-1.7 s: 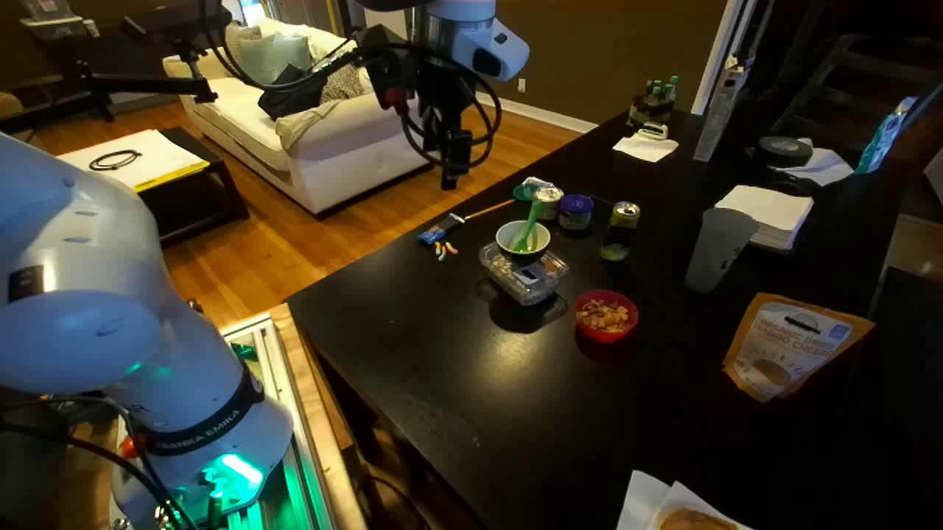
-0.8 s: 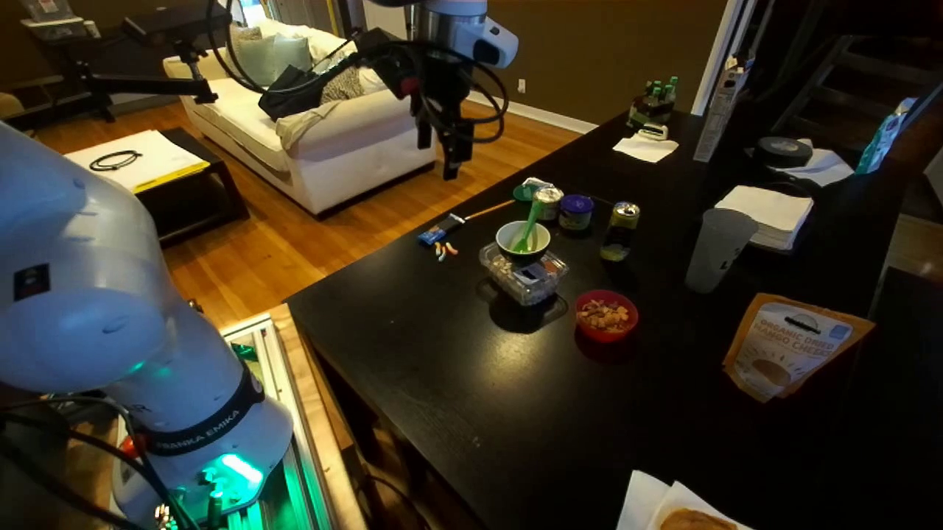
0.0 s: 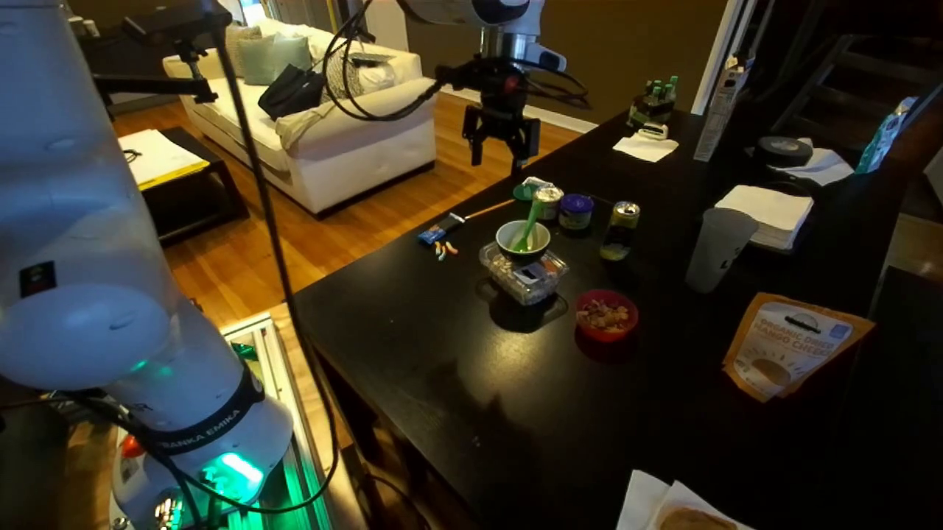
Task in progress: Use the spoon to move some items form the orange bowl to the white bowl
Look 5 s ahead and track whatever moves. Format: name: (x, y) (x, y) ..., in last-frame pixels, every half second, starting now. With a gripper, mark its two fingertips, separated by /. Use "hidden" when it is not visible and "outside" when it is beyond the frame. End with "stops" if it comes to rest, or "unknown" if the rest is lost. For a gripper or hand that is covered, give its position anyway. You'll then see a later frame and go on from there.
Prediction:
green plastic spoon: (528, 230) (528, 230) (528, 230) (528, 230) (528, 230) (528, 230) (528, 230) (528, 230) (529, 231) (547, 226) (568, 220)
gripper: (515, 179)/(480, 166) (530, 197)/(494, 185) (539, 206)/(503, 195) (539, 208)/(503, 196) (540, 223)/(505, 211) (542, 228)/(516, 220) (541, 231)/(519, 224) (539, 236)/(523, 231) (534, 238)/(527, 236) (535, 218)/(528, 216) (568, 195)/(562, 193)

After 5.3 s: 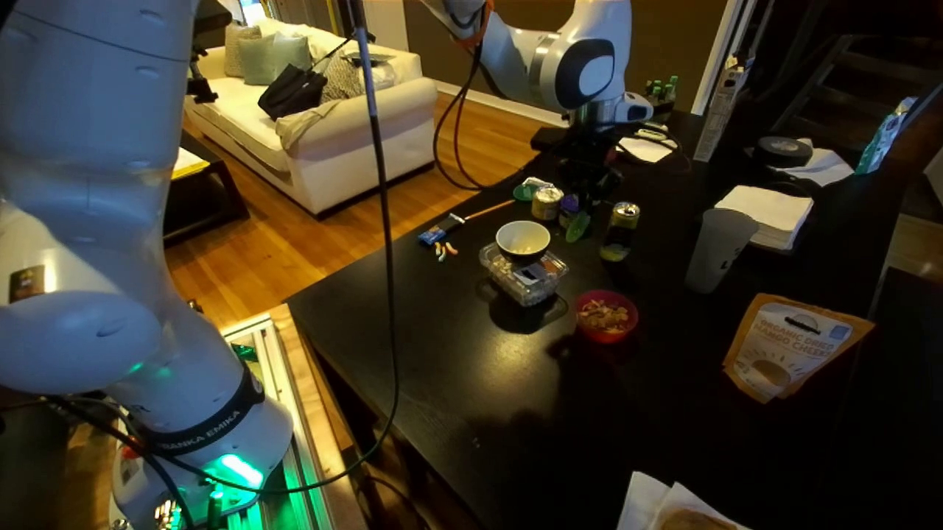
green plastic spoon: (582, 216) (602, 252) (607, 259) (615, 269) (623, 279) (630, 289) (630, 297) (627, 302) (623, 305) (620, 306) (616, 307)
gripper: (591, 214)/(585, 212) (613, 248)/(606, 245) (618, 253)/(611, 250) (634, 273)/(627, 269) (639, 281)/(633, 277) (642, 282)/(636, 277) (644, 288)/(638, 284) (642, 291)/(636, 287) (637, 295)/(631, 291) (632, 301)/(626, 296) (626, 304)/(620, 299)

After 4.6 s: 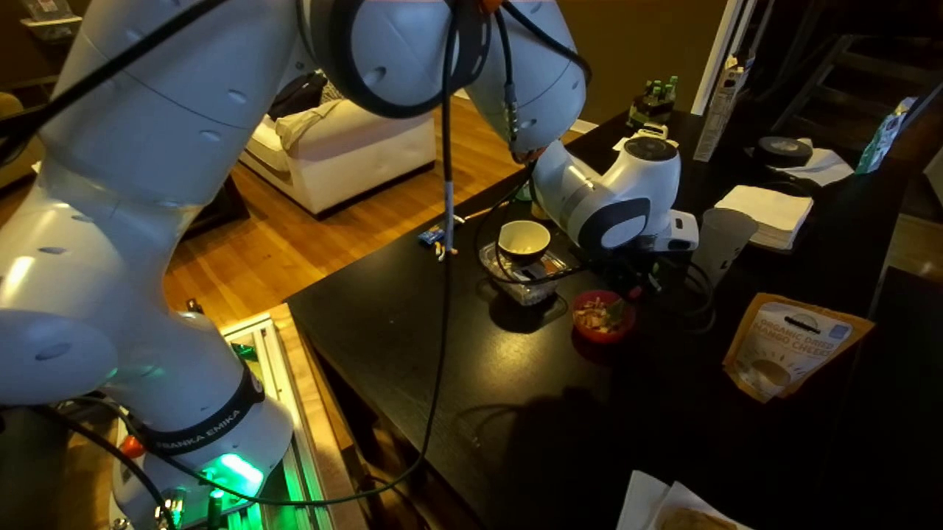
green plastic spoon: (619, 306) (615, 307) (611, 309) (607, 310) (604, 313) (601, 312) (602, 315) (603, 318) (598, 320) (589, 320) (584, 314)
orange-red bowl of snacks: (603, 317) (599, 319) (595, 321) (591, 324) (586, 329) (584, 331) (584, 331) (584, 331) (580, 332) (570, 335) (569, 337)
gripper: (631, 302)/(625, 297) (626, 304)/(620, 300) (623, 307)/(617, 302) (617, 311)/(611, 306) (613, 314)/(607, 309) (609, 313)/(603, 308) (609, 317)/(603, 312) (610, 319)/(604, 314) (606, 321)/(599, 316) (596, 322)/(590, 317) (592, 318)/(585, 313)

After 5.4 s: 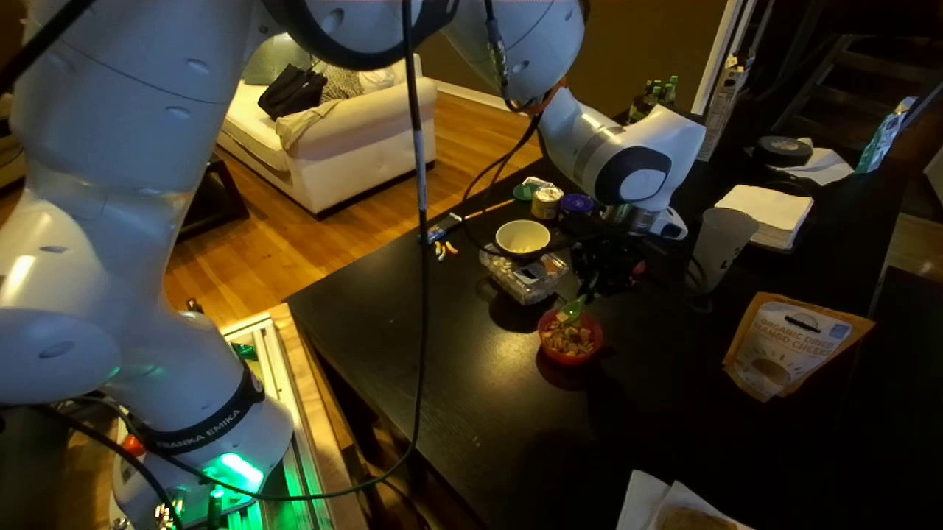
green plastic spoon: (581, 302) (565, 266) (543, 240) (529, 219) (533, 208) (540, 208) (544, 206) (570, 215) (589, 253) (609, 290) (593, 310)
gripper: (588, 304)/(582, 299) (573, 268)/(567, 263) (543, 240)/(538, 235) (536, 220)/(532, 214) (542, 210)/(538, 204) (545, 209)/(542, 202) (545, 205)/(543, 197) (576, 216)/(573, 209) (618, 245)/(613, 238) (623, 293)/(617, 287) (604, 312)/(598, 307)

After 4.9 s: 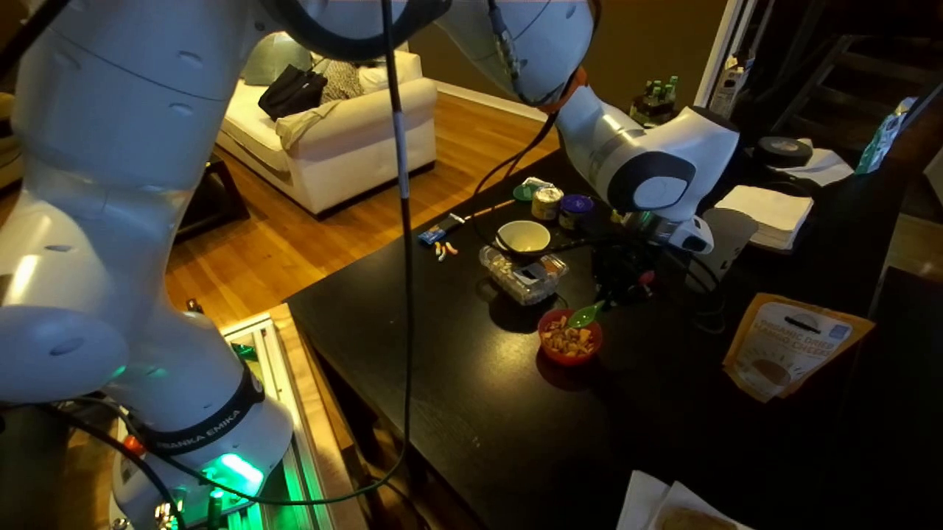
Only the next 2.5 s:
green plastic spoon: (594, 309) (584, 316) (578, 324) (628, 315) stops
gripper: (606, 311)/(600, 305) (596, 316)/(590, 310) (592, 323)/(585, 315) (607, 321)/(583, 296) (618, 302)/(585, 271) (622, 293)/(588, 263)

